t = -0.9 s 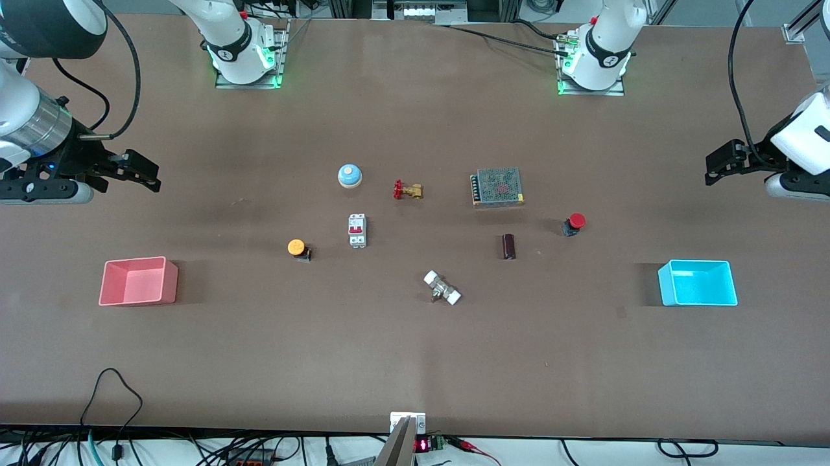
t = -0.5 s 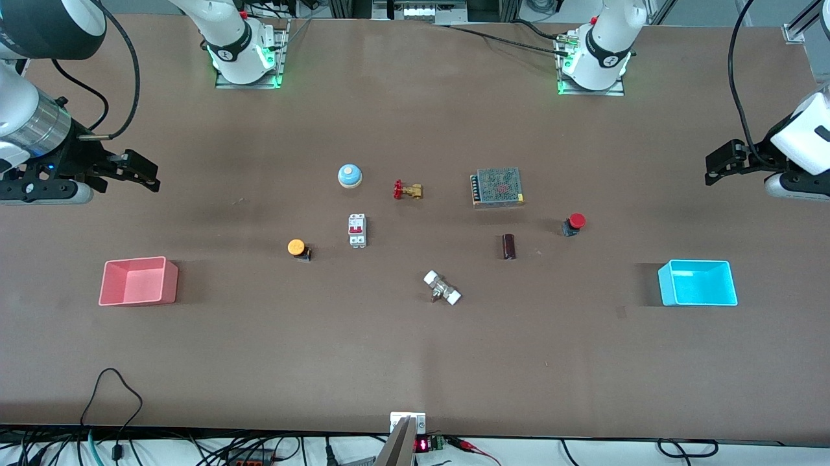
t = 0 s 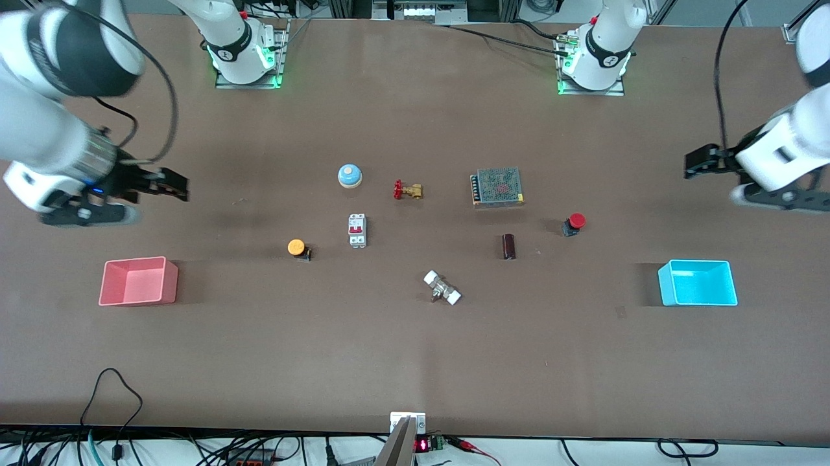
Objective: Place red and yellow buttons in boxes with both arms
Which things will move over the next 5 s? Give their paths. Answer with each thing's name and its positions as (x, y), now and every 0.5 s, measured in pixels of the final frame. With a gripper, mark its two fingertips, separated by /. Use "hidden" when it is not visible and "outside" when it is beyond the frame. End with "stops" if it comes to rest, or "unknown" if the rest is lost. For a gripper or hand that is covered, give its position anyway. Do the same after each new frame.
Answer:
yellow push button: (300, 249) (300, 249) (300, 249) (300, 249) (300, 249) (300, 249) (300, 249) (300, 249) (276, 240) (200, 240) (145, 258)
red push button: (575, 224) (575, 224) (575, 224) hidden hidden hidden (647, 242) (681, 268) (696, 281) stops
robot's left gripper: (686, 174)/(736, 180) (621, 200)/(663, 203) (570, 222)/(606, 223) (553, 232)/(585, 231) (559, 232)/(573, 232) (577, 230)/(591, 230) (659, 251)/(675, 252) (690, 285)/(705, 286) (686, 287)/(701, 288) (679, 288)/(705, 291) (695, 281)/(734, 285)
robot's right gripper: (141, 200)/(187, 198) (210, 222)/(252, 218) (238, 234)/(277, 233) (261, 246)/(297, 247) (271, 246)/(306, 249) (280, 246)/(314, 250) (284, 248)/(313, 251) (292, 250)/(307, 252) (278, 244)/(294, 244) (180, 241)/(198, 236) (134, 262)/(151, 255)

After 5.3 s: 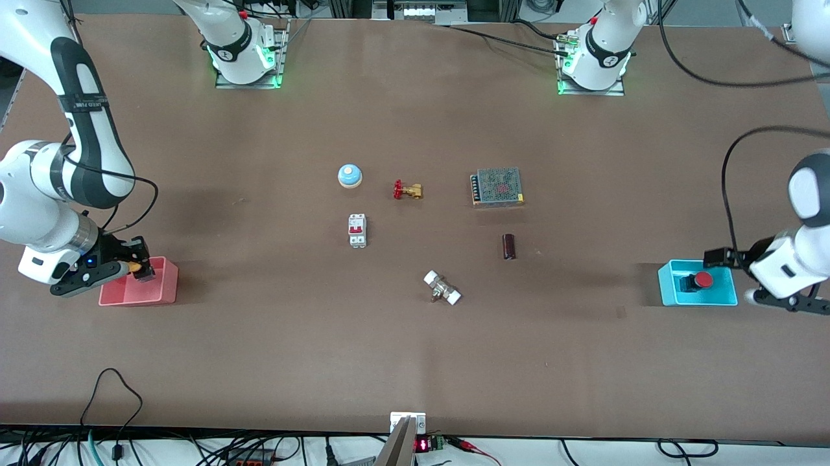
robot's left gripper: (705, 265)/(748, 272) (711, 216)/(762, 223) (711, 197)/(766, 201) (707, 175)/(760, 178) (703, 174)/(756, 177) (703, 173)/(756, 177) (702, 171)/(754, 175) (701, 169)/(754, 172) stops
robot's right gripper: (129, 271)/(147, 264) (121, 272)/(138, 266) (123, 271)/(140, 266) (127, 271)/(144, 265) (128, 271)/(148, 265) (104, 278)/(142, 266) (98, 245)/(145, 231) (100, 204)/(150, 190) (99, 175)/(152, 168) stops

